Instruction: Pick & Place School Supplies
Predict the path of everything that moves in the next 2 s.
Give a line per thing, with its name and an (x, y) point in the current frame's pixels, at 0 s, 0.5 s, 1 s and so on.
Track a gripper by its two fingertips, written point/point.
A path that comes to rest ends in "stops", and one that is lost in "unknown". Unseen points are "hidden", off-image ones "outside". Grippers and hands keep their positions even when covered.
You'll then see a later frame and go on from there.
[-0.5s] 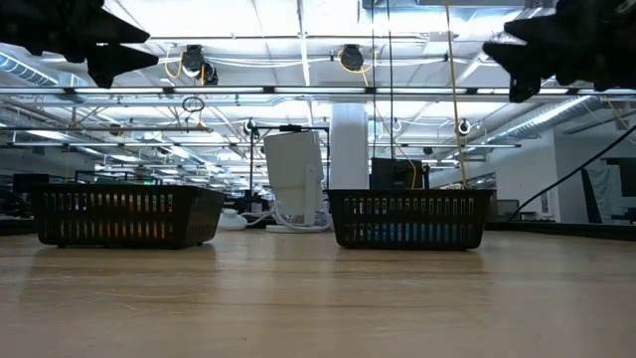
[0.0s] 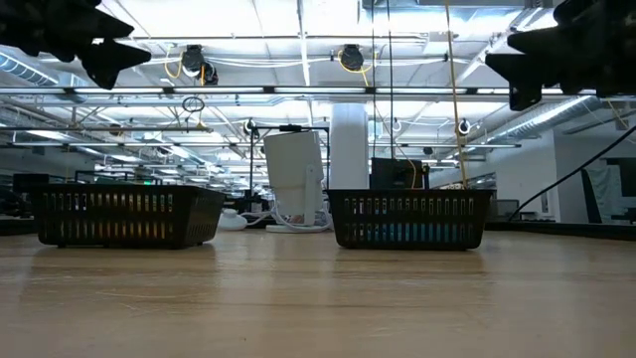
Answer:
robot's left gripper: (153, 61)/(136, 38) (145, 49)/(121, 21) (136, 41)/(104, 9) (139, 50)/(111, 22) (154, 74)/(132, 50)
robot's right gripper: (502, 58)/(485, 72) (547, 35)/(516, 52) (525, 55)/(504, 75) (586, 18)/(545, 46) (565, 42)/(532, 64)

